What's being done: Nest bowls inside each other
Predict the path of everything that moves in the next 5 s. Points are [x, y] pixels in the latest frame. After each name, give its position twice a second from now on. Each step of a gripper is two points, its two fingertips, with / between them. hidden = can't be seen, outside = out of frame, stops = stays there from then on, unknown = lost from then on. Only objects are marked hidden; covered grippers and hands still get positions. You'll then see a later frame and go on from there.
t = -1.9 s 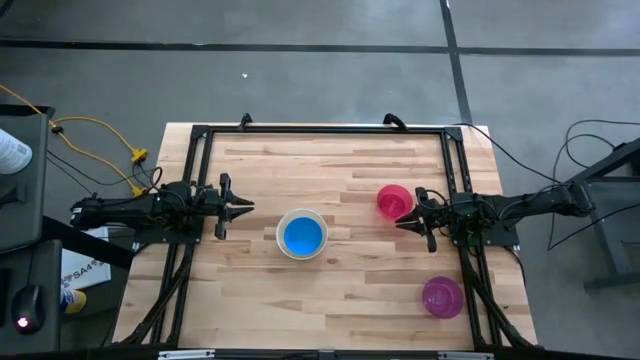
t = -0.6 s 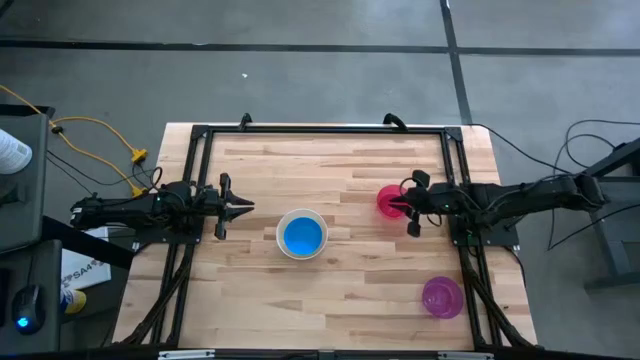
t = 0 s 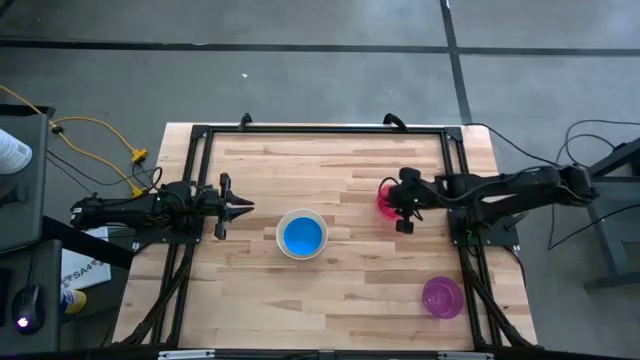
pink translucent bowl: [394, 202] [394, 202] [394, 202] [394, 202] [394, 202] [394, 202] [394, 202] [394, 201] [392, 200] [371, 197] [338, 200]
robot's right gripper: [385, 205]/[385, 202] [391, 210]/[391, 207] [396, 214]/[396, 212] [397, 218]/[397, 215] [397, 219]/[397, 216] [394, 218]/[394, 216] [394, 218]/[394, 215] [394, 217]/[394, 217] [395, 217]/[395, 217] [377, 215]/[377, 215] [348, 218]/[348, 218]

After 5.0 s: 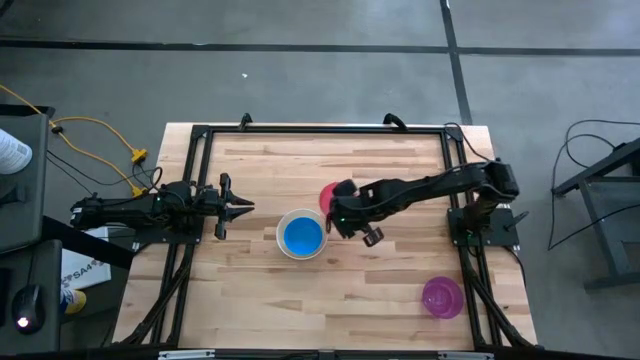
pink translucent bowl: [338, 200] [320, 220] [306, 227] [303, 234] stops
robot's right gripper: [348, 218]/[348, 218] [336, 233]/[336, 233] [323, 240]/[323, 240] [320, 248]/[320, 248] [318, 247]/[318, 247] [318, 245]/[317, 245] [316, 247]/[312, 244] [316, 252]/[313, 249] [317, 256]/[314, 253] [314, 254]/[311, 251] [316, 242]/[313, 239]

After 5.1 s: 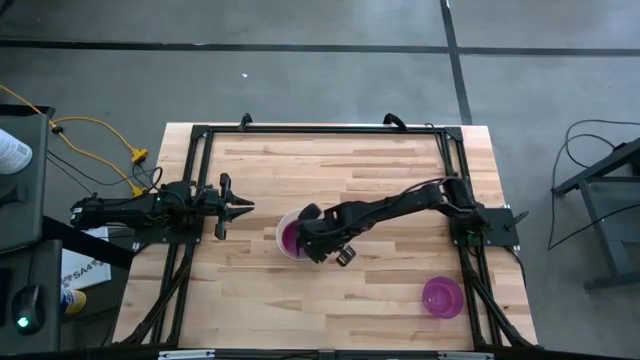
robot's right gripper: [321, 240]/[318, 237] [343, 238]/[342, 234] [370, 236]/[370, 231] [381, 244]/[381, 240] [400, 251]/[401, 246] [417, 256]/[419, 253] [425, 272]/[427, 269] [435, 287]/[436, 283] [438, 284]/[436, 280] [433, 282]/[430, 277] [430, 283]/[428, 278]

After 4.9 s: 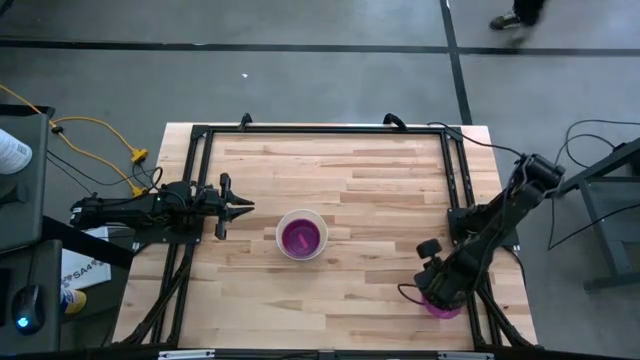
purple translucent bowl: [442, 297] [442, 297] [442, 297] [443, 297] [443, 297] [438, 298] [426, 292] [402, 277] [373, 258] [344, 238] [325, 239]
robot's right gripper: [431, 283]/[429, 277] [429, 285]/[427, 280] [429, 284]/[427, 280] [429, 284]/[427, 280] [429, 284]/[427, 279] [428, 281]/[426, 277] [423, 275]/[423, 275] [394, 254]/[394, 254] [365, 234]/[365, 234] [342, 216]/[342, 216] [328, 217]/[328, 217]

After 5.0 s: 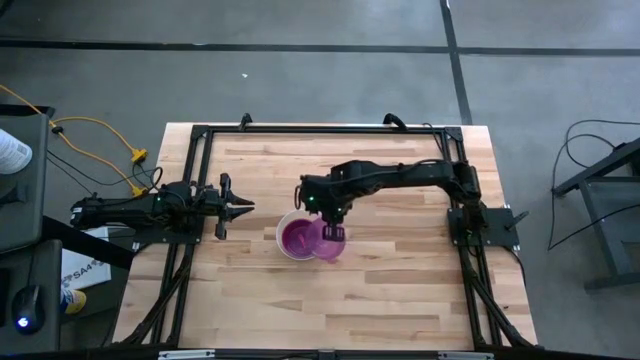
purple translucent bowl: [325, 239] [317, 233] [310, 228] [302, 222] [299, 234] [301, 236] [302, 236] [302, 238] [301, 241] stops
robot's right gripper: [328, 217]/[328, 217] [319, 213]/[319, 213] [307, 218]/[307, 218] [311, 204]/[311, 204] [312, 216]/[312, 216] [312, 218]/[312, 218] [311, 216]/[311, 216] [310, 219]/[310, 219] [309, 224]/[309, 224] [309, 228]/[309, 226] [303, 229]/[305, 224]

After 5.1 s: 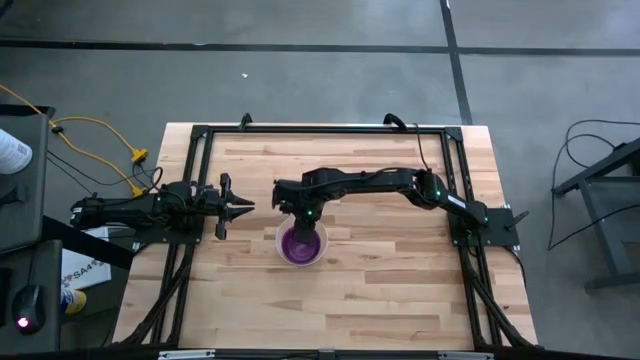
robot's right gripper: [303, 228]/[304, 223] [295, 221]/[297, 215] [291, 208]/[292, 202] [287, 206]/[288, 200] [313, 217]/[313, 210] [346, 218]/[346, 212] [371, 219]/[370, 212] [377, 222]/[376, 216] [385, 221]/[384, 214] [392, 221]/[391, 215] [397, 227]/[395, 220]

